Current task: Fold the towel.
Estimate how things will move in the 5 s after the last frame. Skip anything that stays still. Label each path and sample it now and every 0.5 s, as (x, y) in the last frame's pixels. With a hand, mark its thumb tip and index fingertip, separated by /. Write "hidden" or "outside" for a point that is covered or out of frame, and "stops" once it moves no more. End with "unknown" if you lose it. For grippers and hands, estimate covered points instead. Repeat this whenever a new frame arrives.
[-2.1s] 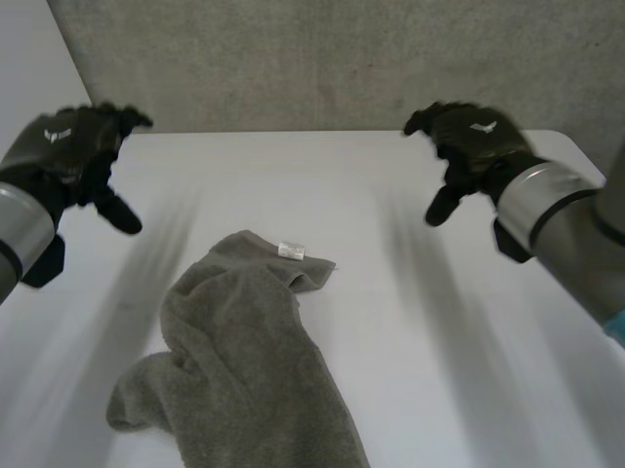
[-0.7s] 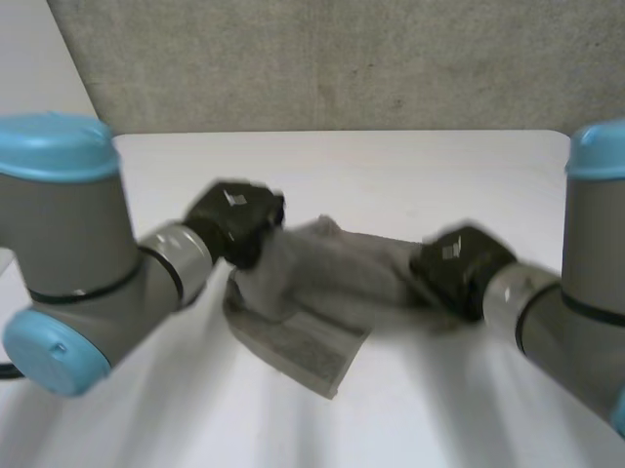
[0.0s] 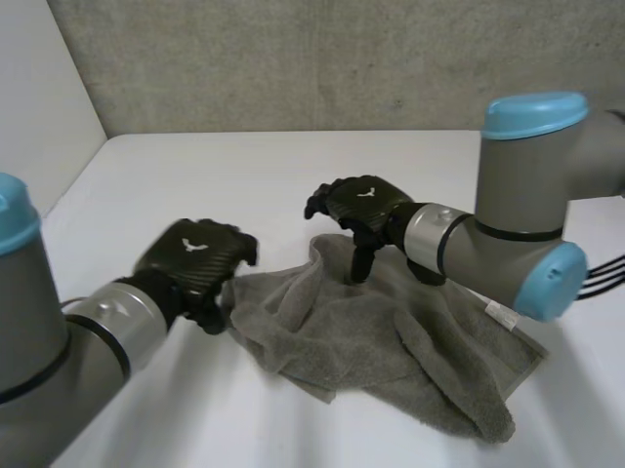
grey towel: (391, 333) (391, 335) (381, 327) (339, 280) (317, 257) (323, 270) (324, 269) (323, 263) (320, 258) (315, 251) (318, 238)
left robot hand: (216, 329)/(252, 262) (209, 353)/(241, 285) (244, 314)/(268, 273) (223, 319)/(244, 282) (219, 321)/(241, 286) (242, 320)/(270, 283) (220, 286)/(245, 254) (187, 243)/(207, 217) (172, 226)/(190, 203) (168, 226)/(187, 204) (151, 206)/(169, 184)
right robot hand: (357, 279)/(308, 215) (335, 294)/(299, 263) (357, 226)/(330, 200) (406, 265)/(377, 232) (440, 298)/(409, 263) (452, 324)/(419, 292) (465, 311)/(437, 281) (477, 287)/(458, 260) (489, 269)/(477, 242) (502, 254)/(496, 226) (523, 218)/(512, 195)

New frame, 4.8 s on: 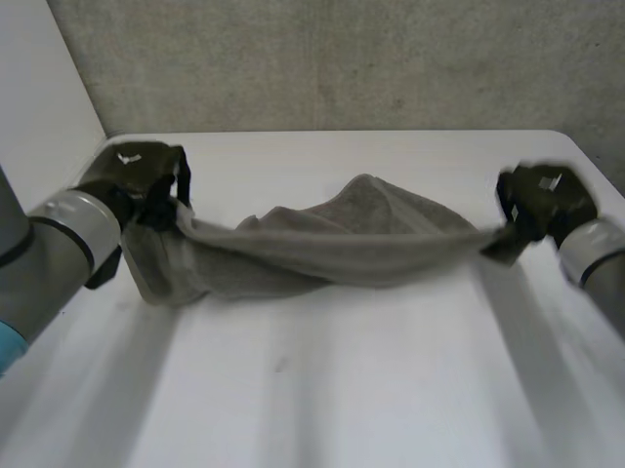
grey towel: (312, 248) (327, 222) (308, 68) (311, 230) (314, 238) (314, 241) (317, 224) (337, 281) (332, 271) stops
left robot hand: (166, 226)/(185, 205) (129, 175)/(146, 154) outside (159, 242)/(176, 220) (151, 247)/(168, 224) (151, 251)/(169, 228) (144, 268)/(161, 244) (120, 304)/(141, 277) (162, 256)/(171, 234) (182, 243)/(189, 169) (168, 282)/(182, 196)
right robot hand: (510, 246)/(508, 216) (542, 175)/(518, 164) outside (465, 261)/(441, 240) (476, 304)/(456, 274) (478, 291)/(460, 262) (541, 223)/(523, 200) (568, 279)/(532, 252) (486, 228)/(471, 207) (506, 184)/(481, 121) (535, 299)/(510, 256)

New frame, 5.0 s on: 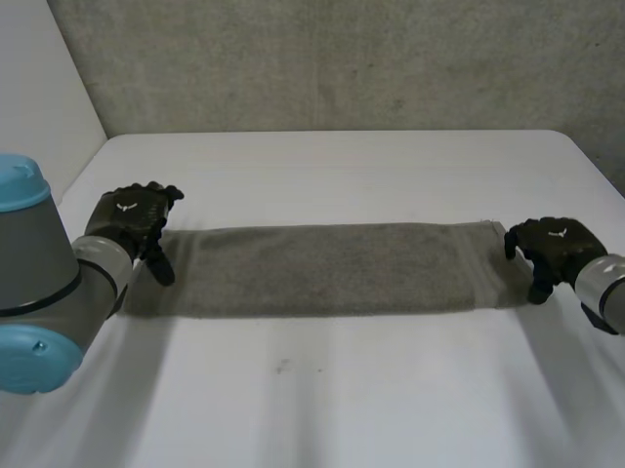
grey towel: (330, 270) (361, 273) (405, 283) (373, 286) (349, 289) (338, 292) (329, 296) (321, 297) (315, 297) (312, 296) (330, 165)
left robot hand: (168, 282)/(182, 196) (169, 288)/(183, 202) (162, 285)/(176, 193) (227, 277)/(248, 186) (265, 275)/(291, 182) (273, 285)/(298, 190) (295, 300)/(315, 215) (256, 259)/(267, 161) (176, 180)/(178, 55) (159, 158)/(158, 21) (172, 172)/(169, 35)
right robot hand: (535, 299)/(510, 256) (572, 288)/(550, 258) (467, 200)/(435, 151) (456, 280)/(424, 220) (444, 299)/(412, 246) (430, 263)/(399, 220) (419, 281)/(391, 215) (437, 248)/(414, 164) (473, 181)/(459, 82) (507, 164)/(493, 68) (499, 183)/(484, 89)
human hand: outside outside outside outside outside outside outside outside (532, 239)/(518, 219) (392, 237)/(373, 218) (352, 118)/(335, 107)

